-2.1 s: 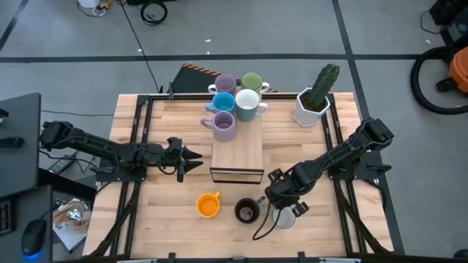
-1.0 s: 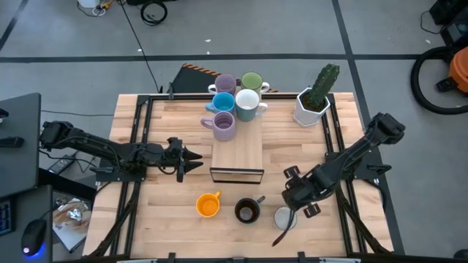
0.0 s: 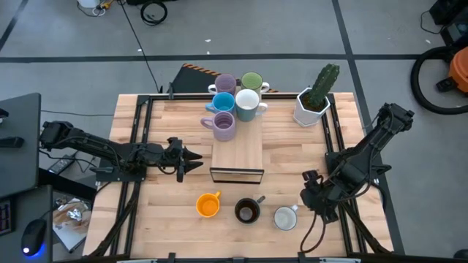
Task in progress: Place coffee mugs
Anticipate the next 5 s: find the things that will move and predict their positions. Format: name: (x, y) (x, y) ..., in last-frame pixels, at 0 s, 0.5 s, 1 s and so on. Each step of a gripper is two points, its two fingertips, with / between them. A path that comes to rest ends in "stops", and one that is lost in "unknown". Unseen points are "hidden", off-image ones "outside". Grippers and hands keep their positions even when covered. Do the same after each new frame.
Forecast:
white patterned mug: (285, 217) (285, 217) (285, 217) (285, 218) (283, 217) (280, 214) (278, 211) (279, 207) (279, 197) (272, 181) (265, 164)
robot's right gripper: (310, 210)/(305, 198) (308, 211)/(303, 201) (299, 212)/(293, 203) (294, 213)/(290, 207) (293, 211)/(291, 208) (290, 207)/(288, 205) (290, 202)/(288, 199) (291, 199)/(289, 196) (290, 194)/(289, 191) (285, 183)/(285, 180) (272, 149)/(272, 146)

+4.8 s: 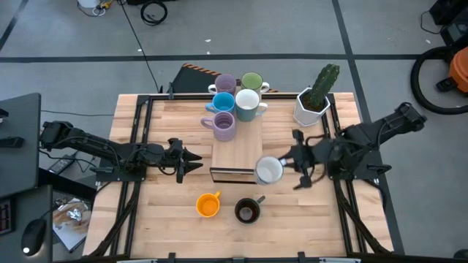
white patterned mug: (268, 171) (261, 154) (254, 136) (250, 125) stops
robot's left gripper: (202, 158)/(203, 165) (202, 158)/(203, 165) (202, 158)/(203, 164) (202, 158)/(203, 165) (202, 158)/(203, 165) (202, 158)/(203, 165) (202, 159)/(203, 165) (199, 165)/(200, 171) (197, 179)/(196, 185) (193, 190)/(191, 198) (192, 196)/(192, 204)
robot's right gripper: (277, 165)/(277, 162) (268, 130)/(269, 127) (262, 122)/(262, 120) (260, 121)/(261, 118) (261, 121)/(262, 118) (262, 124)/(264, 118) (272, 128)/(274, 118) (279, 136)/(280, 126) (276, 145)/(277, 135) (273, 151)/(274, 140) (269, 158)/(270, 147)

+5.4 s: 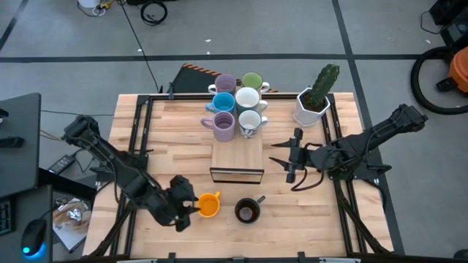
yellow mug: (208, 205) (208, 205) (208, 205) (208, 205) (208, 205) (208, 205) (208, 205) (208, 206) (207, 207) (202, 210) (192, 213)
robot's left gripper: (199, 200)/(201, 209) (209, 214)/(212, 223) (221, 205)/(225, 212) (218, 203)/(222, 211) (214, 195)/(219, 203) (215, 194)/(219, 201) (208, 190)/(213, 197) (203, 196)/(209, 202) (198, 197)/(203, 202) (199, 204)/(200, 205) (187, 209)/(187, 211)
robot's right gripper: (269, 157)/(271, 146) (276, 160)/(277, 150) (279, 166)/(279, 155) (280, 168)/(280, 158) stops

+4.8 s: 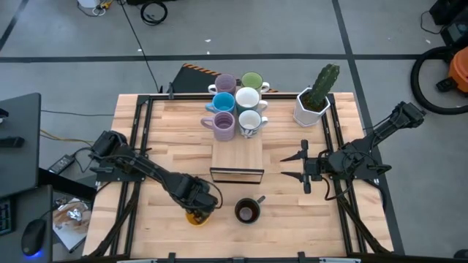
yellow mug: (197, 213) (185, 214) (185, 210) (186, 207) (186, 207) (186, 207) (186, 207) (186, 207) (182, 209) (181, 209) hidden
robot's left gripper: (191, 207)/(192, 208) (186, 207)/(185, 209) (192, 200)/(191, 202) (194, 196)/(190, 202) (195, 191)/(192, 202) (179, 195)/(186, 204) (159, 213)/(170, 218) (169, 213)/(181, 214) (175, 211)/(184, 212) (178, 209)/(186, 212) (185, 207)/(189, 215)

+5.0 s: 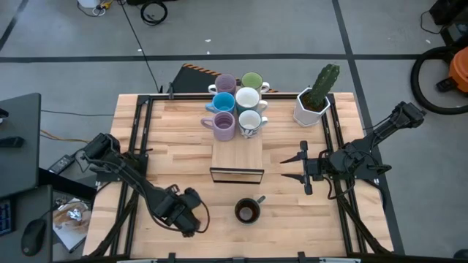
yellow mug: hidden hidden (183, 210) (183, 210) (183, 210) (183, 210) (186, 211) (188, 216) stops
robot's left gripper: (185, 207)/(189, 215) (184, 209)/(184, 218) (166, 207)/(171, 213) (165, 205)/(173, 211) (169, 200)/(176, 205) (177, 197)/(183, 203) (183, 199)/(183, 201) (192, 204)/(191, 206) (194, 205)/(193, 209) (197, 203)/(194, 215) (186, 209)/(193, 217)

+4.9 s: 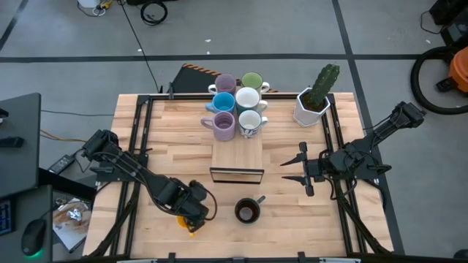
robot's left gripper: (189, 206)/(194, 215) (177, 204)/(184, 209) (164, 201)/(171, 203) (169, 211)/(182, 213) (173, 219)/(186, 221) (177, 221)/(183, 222) (180, 216)/(181, 216) (188, 206)/(189, 208) (197, 210)/(197, 212) (197, 208)/(197, 215) (192, 209)/(195, 216)

